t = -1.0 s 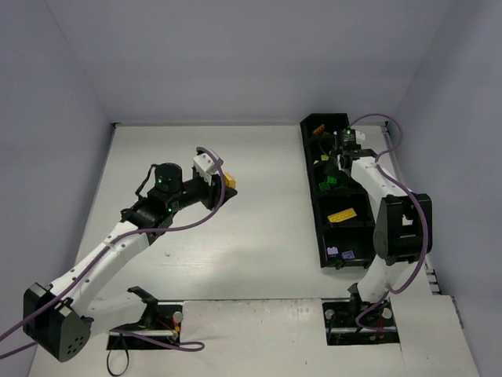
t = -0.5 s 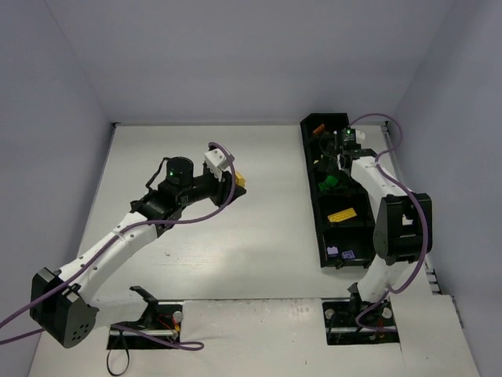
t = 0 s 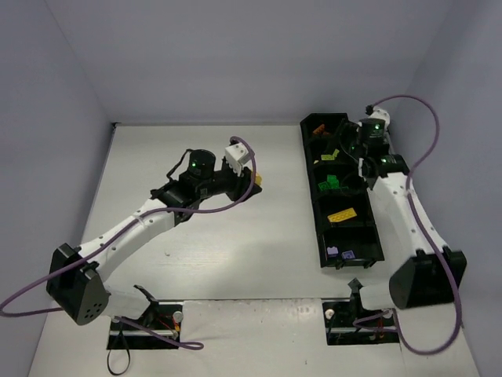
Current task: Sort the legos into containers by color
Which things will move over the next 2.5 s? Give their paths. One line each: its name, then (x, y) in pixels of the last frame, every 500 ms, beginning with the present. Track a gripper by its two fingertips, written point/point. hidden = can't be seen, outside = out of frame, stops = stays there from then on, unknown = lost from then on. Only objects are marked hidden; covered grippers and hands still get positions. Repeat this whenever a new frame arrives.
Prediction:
small yellow lego brick: (256, 180) (304, 183) (336, 199) (355, 209) stops
robot's left gripper: (258, 184)/(262, 188) (306, 190)/(309, 194) (334, 203)/(338, 207) (331, 195)/(343, 207) (302, 185)/(319, 194) (233, 181)/(257, 185)
robot's right gripper: (328, 145)/(348, 154) (336, 150)/(357, 161) (342, 157)/(365, 165) (345, 165)/(371, 171) (354, 177)/(385, 176) (367, 196)/(402, 191)

